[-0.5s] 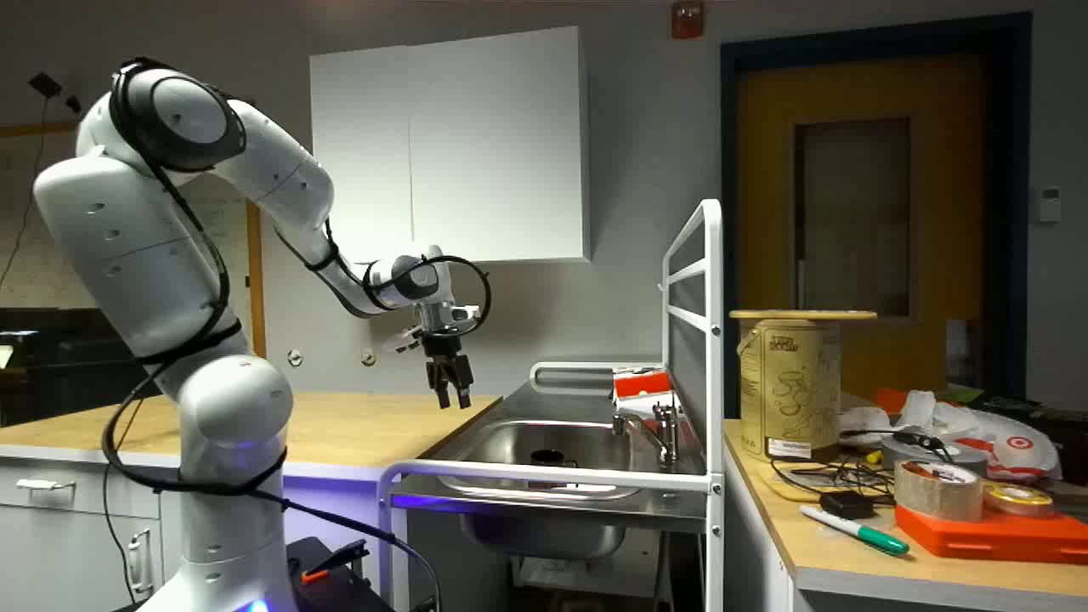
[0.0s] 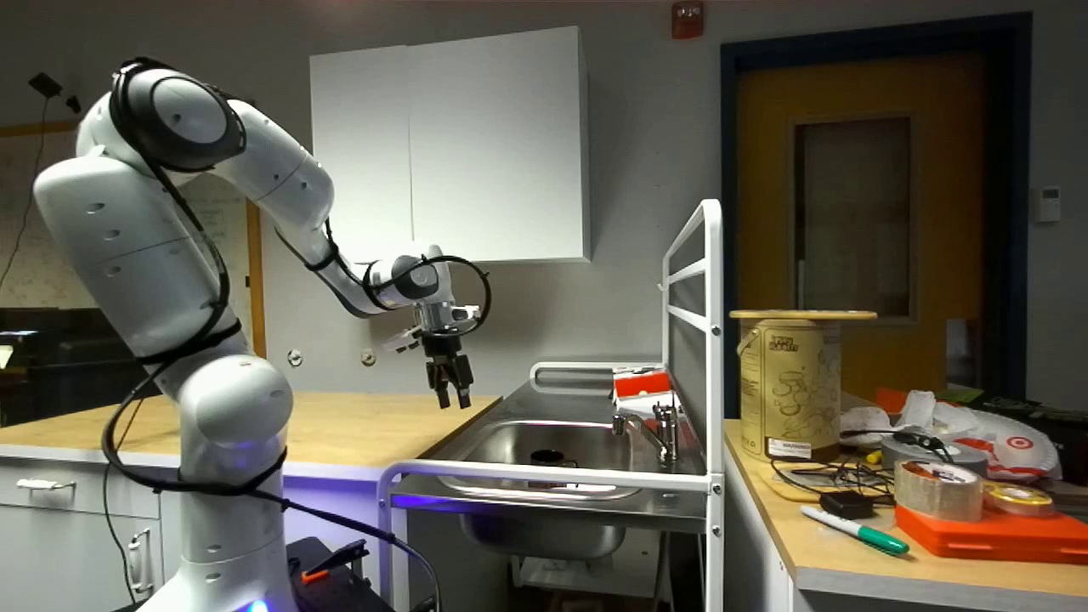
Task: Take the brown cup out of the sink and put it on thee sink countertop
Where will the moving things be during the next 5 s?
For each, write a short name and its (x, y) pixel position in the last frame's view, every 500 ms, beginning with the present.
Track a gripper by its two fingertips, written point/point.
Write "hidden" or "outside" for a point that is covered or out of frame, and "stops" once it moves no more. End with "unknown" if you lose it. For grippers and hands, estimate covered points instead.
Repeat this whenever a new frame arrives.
brown cup: (549, 469) (549, 469) (549, 469) (549, 469) (549, 469) (549, 469) (550, 469) (551, 467) (551, 465) (550, 461) (542, 439)
gripper: (465, 405)/(446, 406) (467, 406)/(448, 406) (487, 410)/(466, 407) (526, 434)/(506, 428) (560, 434)/(541, 426) (572, 462)/(555, 450) (571, 482)/(558, 471) (565, 477)/(561, 474) (560, 472)/(558, 471) (557, 460)/(556, 459) (552, 436)/(551, 436)

